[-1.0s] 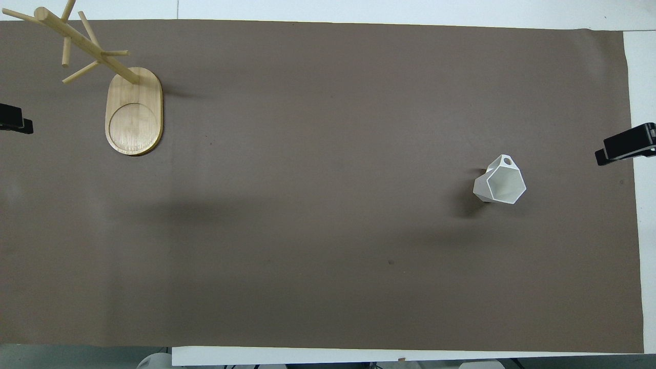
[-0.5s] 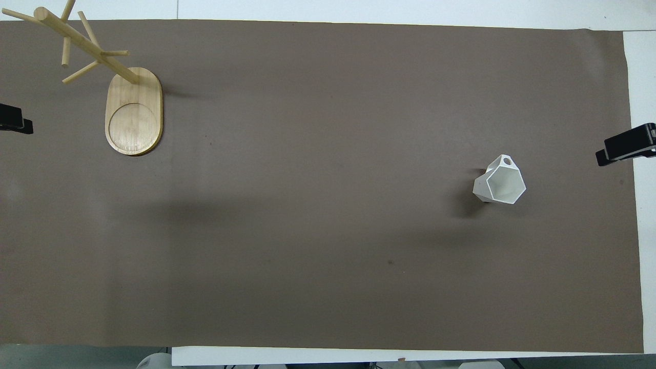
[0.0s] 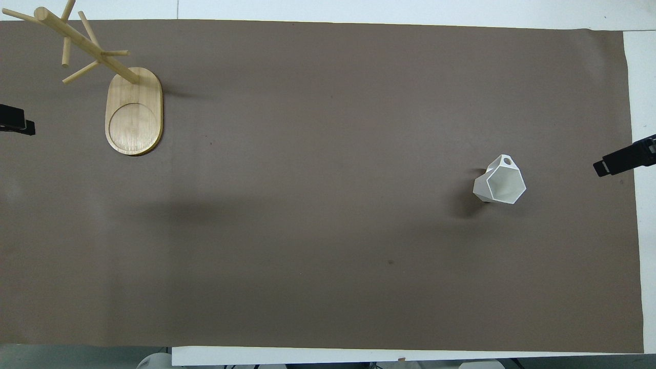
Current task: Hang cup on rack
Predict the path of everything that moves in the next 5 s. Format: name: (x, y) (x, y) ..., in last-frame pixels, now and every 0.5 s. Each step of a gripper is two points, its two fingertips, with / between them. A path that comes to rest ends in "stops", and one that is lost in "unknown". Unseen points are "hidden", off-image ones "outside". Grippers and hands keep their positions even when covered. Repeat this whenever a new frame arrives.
white faceted cup: (500, 181) (500, 181) (500, 181) (500, 181) (500, 181) (500, 183) (498, 185) (488, 185) (471, 179) (417, 164) (371, 154)
robot's left gripper: (26, 128)/outside (29, 129)/outside (32, 130)/outside (33, 130)/outside (33, 130)/outside (35, 130)/outside (39, 131)/outside (48, 131)/outside (139, 116)/(87, 127) (259, 123)/(213, 139) (308, 128)/(266, 151)
robot's right gripper: (651, 152)/(601, 169) (655, 125)/(637, 163) (593, 159)/(592, 193) (520, 173)/(520, 210) (513, 168)/(511, 205) (494, 167)/(492, 204) (490, 172)/(487, 209) (472, 173)/(471, 204) (458, 169)/(459, 200) (397, 150)/(398, 183) (362, 145)/(361, 181)

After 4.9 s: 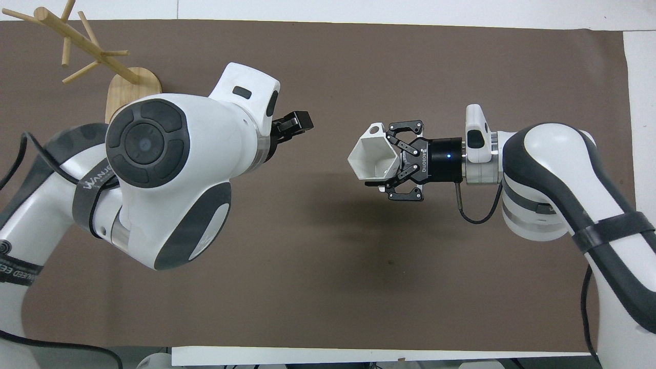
white faceted cup: (373, 154) (366, 156) (368, 157) (372, 155) (374, 151) (377, 148) (296, 95) (206, 62) (168, 65) (145, 72) (128, 70)
robot's left gripper: (300, 126)/(257, 146) (342, 151)/(300, 174) (349, 156)/(317, 177) (354, 166)/(343, 174) (352, 166)/(351, 167) (356, 159)/(355, 159) (278, 112)/(277, 113) (183, 72)/(182, 73) (137, 79)/(136, 80) (126, 91)/(126, 92) (109, 88)/(106, 95)
robot's right gripper: (366, 145)/(366, 181) (361, 147)/(359, 182) (361, 147)/(359, 183) (362, 147)/(360, 182) (365, 144)/(363, 180) (376, 137)/(374, 181) (462, 152)/(466, 196) (551, 150)/(559, 196) (634, 152)/(611, 190) outside/(617, 175) (640, 159)/(581, 168)

